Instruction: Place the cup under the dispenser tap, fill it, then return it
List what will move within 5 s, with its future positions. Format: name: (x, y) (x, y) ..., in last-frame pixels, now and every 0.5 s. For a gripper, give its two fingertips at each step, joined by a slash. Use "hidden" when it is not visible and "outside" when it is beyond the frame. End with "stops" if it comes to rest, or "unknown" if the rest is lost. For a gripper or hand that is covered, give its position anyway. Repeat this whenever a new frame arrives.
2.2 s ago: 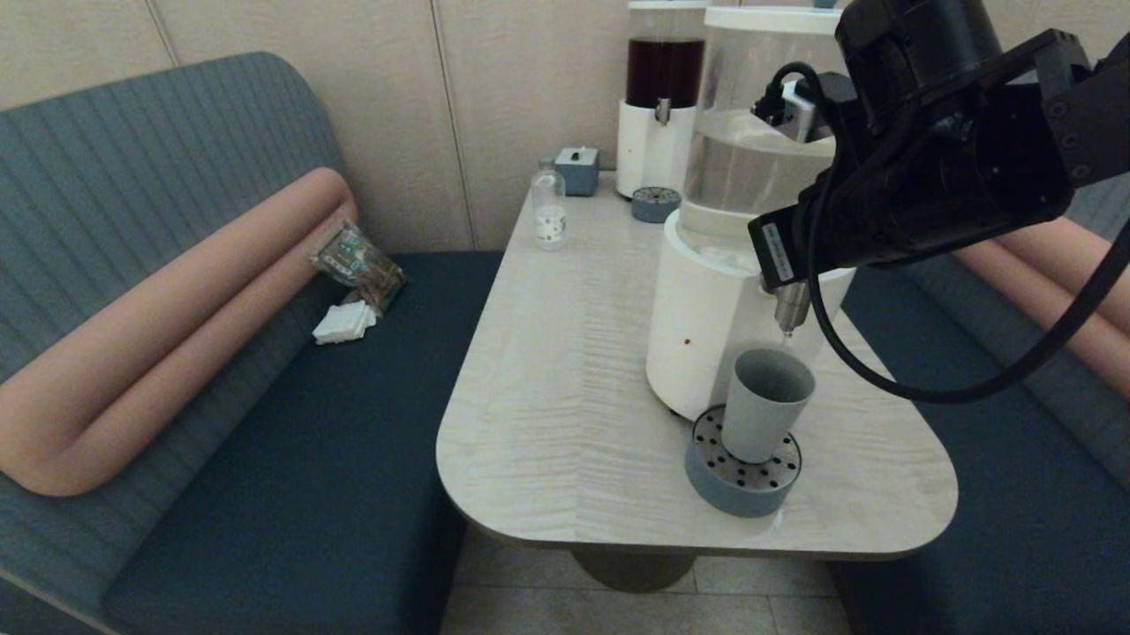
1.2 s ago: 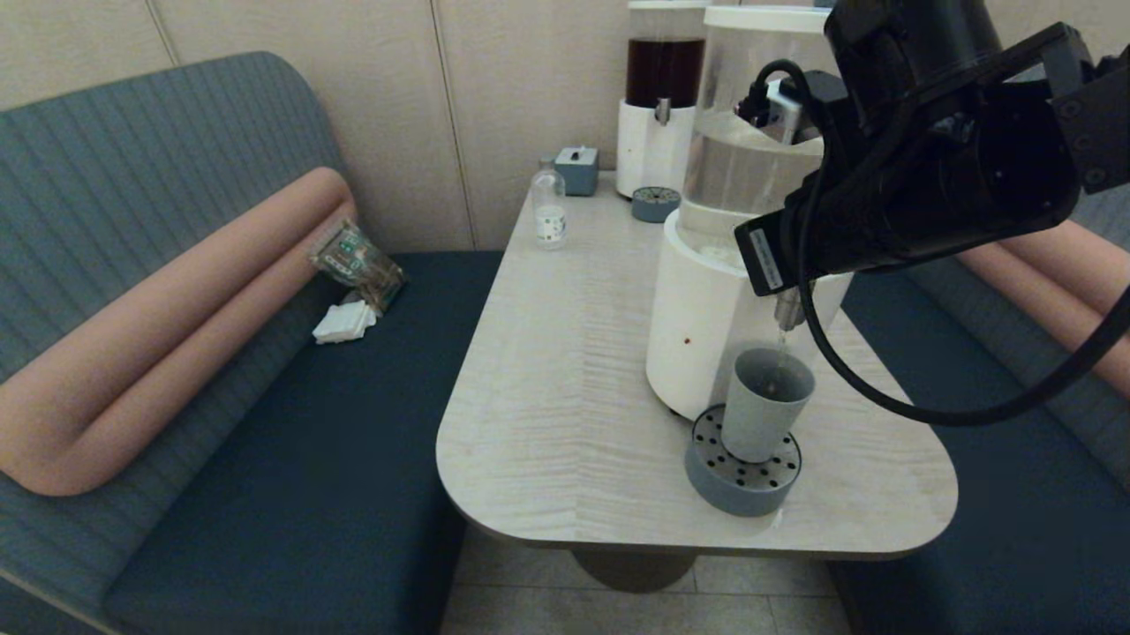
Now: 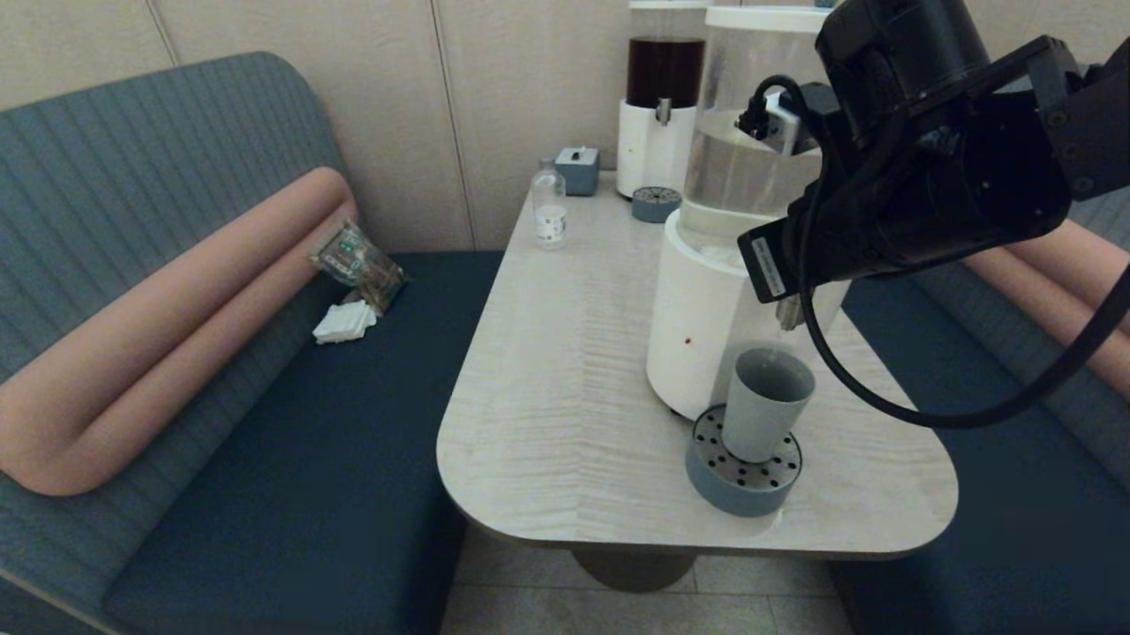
robot's right gripper: (762, 259)/(764, 258) (779, 255)/(781, 254) (782, 257)/(784, 257) (785, 259)/(788, 258) (781, 247)/(784, 247) (802, 193)/(805, 193) (1046, 118)/(1049, 118) outside outside outside outside

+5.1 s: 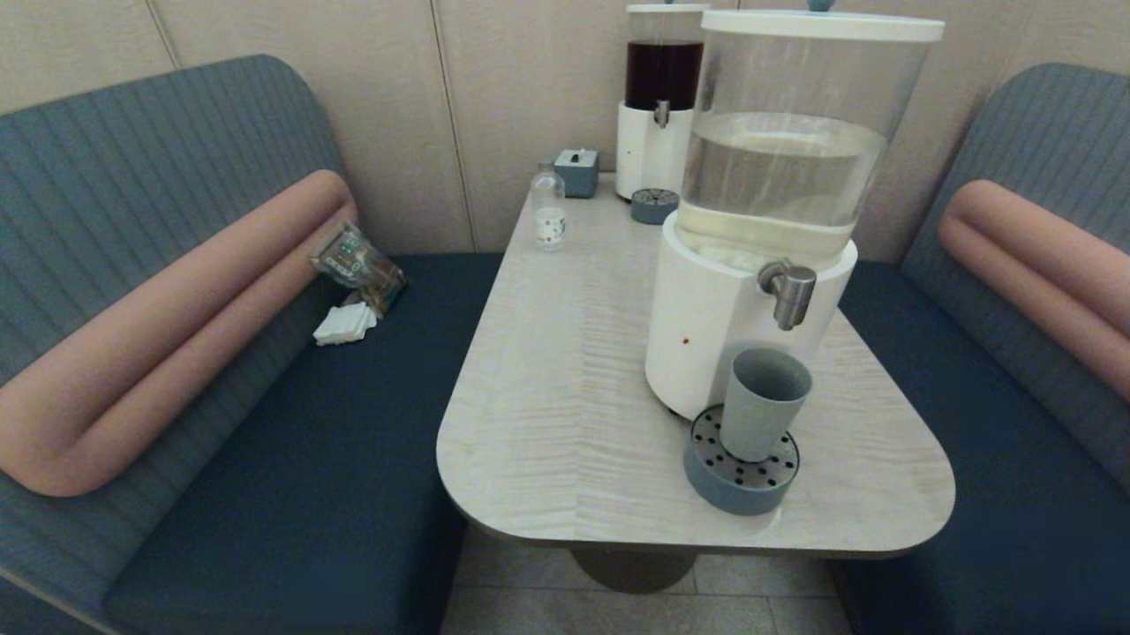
robot's left gripper: outside outside outside outside (320, 175)/(320, 176) (453, 233)/(471, 275) (568, 323)/(592, 389) (666, 379)/(698, 459) (696, 387)/(729, 465) (710, 366)/(746, 437) (725, 373)/(762, 444)

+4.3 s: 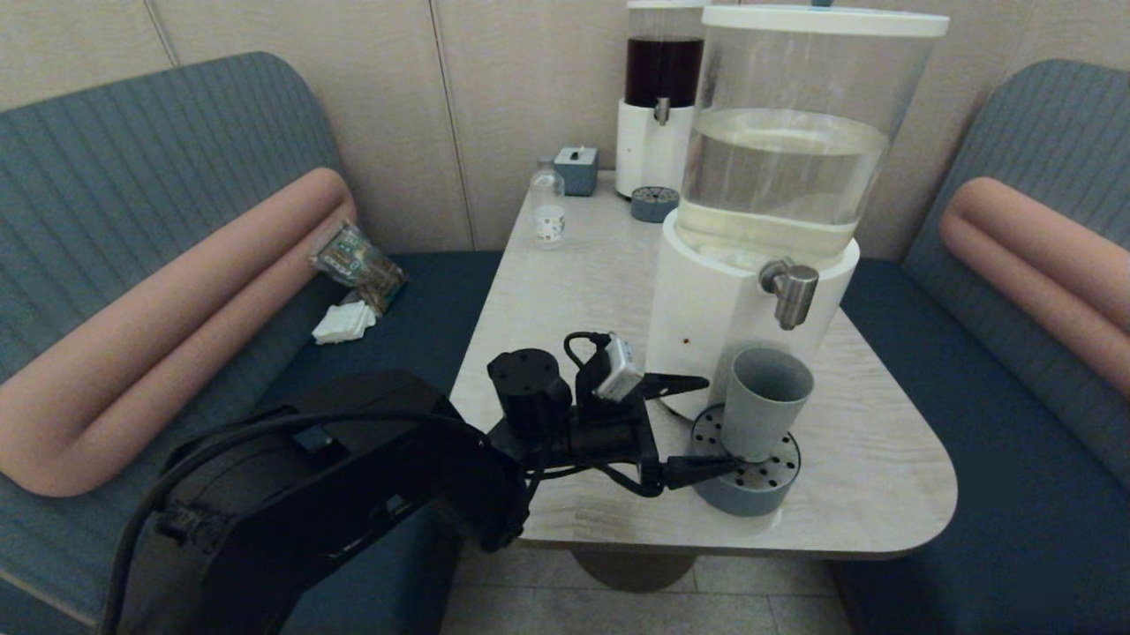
grey cup: (766, 404) (766, 404) (766, 404) (765, 403) (763, 400) (766, 409) (752, 408) (668, 390) (575, 339) (545, 330) (525, 329)
robot's left gripper: (706, 380)/(740, 456) (715, 370)/(751, 441) (737, 385)/(774, 458) (753, 385)/(792, 458) (758, 384)/(787, 431) (766, 392)/(793, 436) (752, 395)/(782, 440) (666, 377)/(694, 416) (570, 332)/(595, 358) (531, 295)/(557, 315) (512, 316)/(536, 332)

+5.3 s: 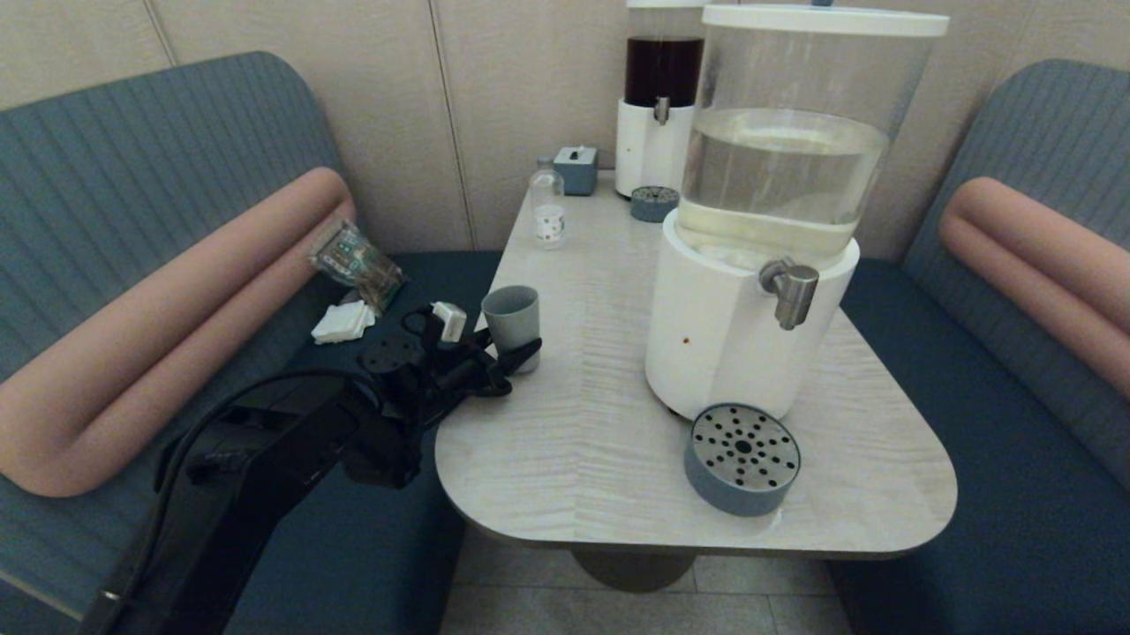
robot's left gripper: (513, 320)/(536, 336) (509, 317)/(541, 340) (504, 321)/(541, 347) (490, 337)/(531, 365) (460, 360)/(506, 393) (383, 371)/(424, 408) (209, 332)/(211, 333) outside outside outside outside

